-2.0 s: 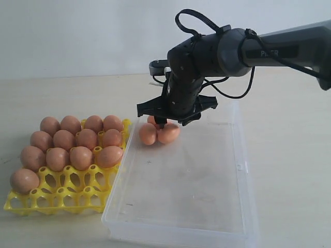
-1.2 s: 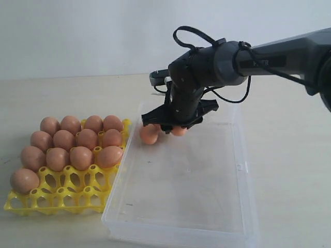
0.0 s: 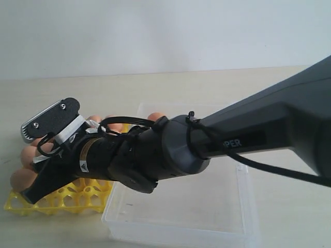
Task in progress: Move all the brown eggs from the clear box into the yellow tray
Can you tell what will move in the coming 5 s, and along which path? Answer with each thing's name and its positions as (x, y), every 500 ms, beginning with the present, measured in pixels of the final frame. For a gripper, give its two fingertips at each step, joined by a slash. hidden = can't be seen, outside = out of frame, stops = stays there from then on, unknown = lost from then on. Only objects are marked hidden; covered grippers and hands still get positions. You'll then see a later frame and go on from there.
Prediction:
brown egg: (157, 121) (157, 121) (157, 121) hidden (158, 121) hidden hidden hidden hidden (157, 121) (149, 125)
robot's right gripper: (34, 167)/(56, 148) (27, 170)/(51, 153) (28, 172)/(54, 155) (103, 126)/(125, 112) (157, 114)/(179, 108) (152, 122)/(173, 118) (142, 126)/(164, 125) (139, 129)/(160, 127) (139, 133)/(158, 132) (136, 119)/(156, 110) (63, 168)/(85, 149)

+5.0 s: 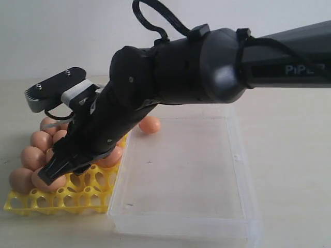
brown egg: (149, 125) (145, 129) (145, 129) (145, 129) (145, 129) (145, 129) (145, 129) (145, 129) (147, 130) (150, 132) hidden
robot's right gripper: (63, 168)/(85, 149) (54, 192)/(76, 173) (85, 185)/(101, 162) (87, 177)/(103, 155) (77, 190)/(94, 168) (76, 191)/(94, 168) (87, 169)/(104, 145) (152, 121)/(172, 113) (138, 115)/(159, 115) (139, 125)/(159, 125) (140, 117)/(160, 115)

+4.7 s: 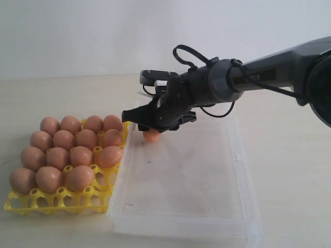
brown egg: (152, 133) hidden hidden hidden hidden hidden (103, 178) stops
robot's right gripper: (141, 128)/(160, 128) (128, 94)/(149, 89) (70, 150)/(94, 133) (72, 163)/(95, 145) (75, 167)/(97, 148) (73, 168)/(98, 147) (126, 108)/(126, 107) (208, 67)/(208, 67) outside outside outside

